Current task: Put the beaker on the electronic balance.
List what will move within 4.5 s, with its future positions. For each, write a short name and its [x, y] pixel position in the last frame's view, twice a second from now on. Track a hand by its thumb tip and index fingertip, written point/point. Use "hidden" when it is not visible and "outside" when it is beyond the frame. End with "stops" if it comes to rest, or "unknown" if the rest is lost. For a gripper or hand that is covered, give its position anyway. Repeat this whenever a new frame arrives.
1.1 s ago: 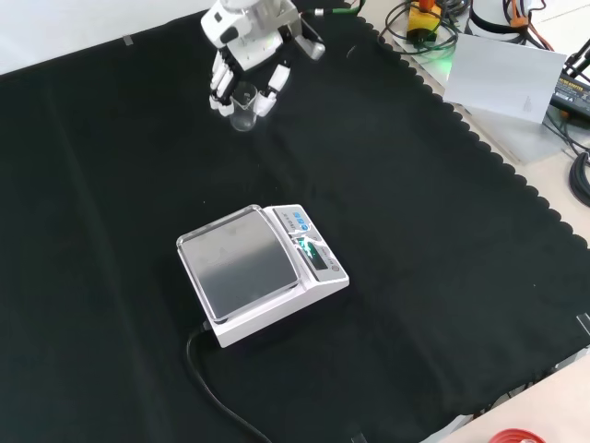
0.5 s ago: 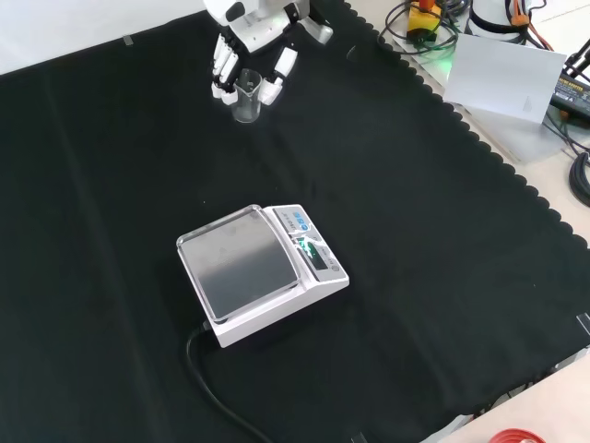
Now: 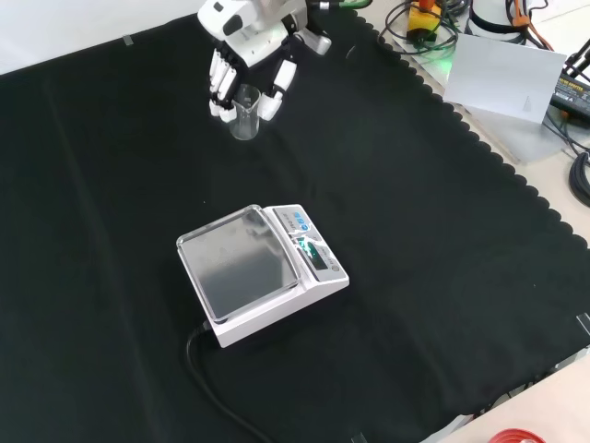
clear glass beaker: [245, 112] [245, 137] [244, 164] [244, 198] [245, 215] [242, 230] [238, 232] stops
white robot hand: [264, 115]/[231, 118] [264, 140]/[232, 145] [264, 167]/[232, 174] [264, 201]/[232, 211] [264, 218]/[233, 229] [260, 231]/[230, 242] [256, 234]/[226, 245] [263, 236]/[220, 252] [270, 238]/[215, 259] [274, 240]/[211, 263]

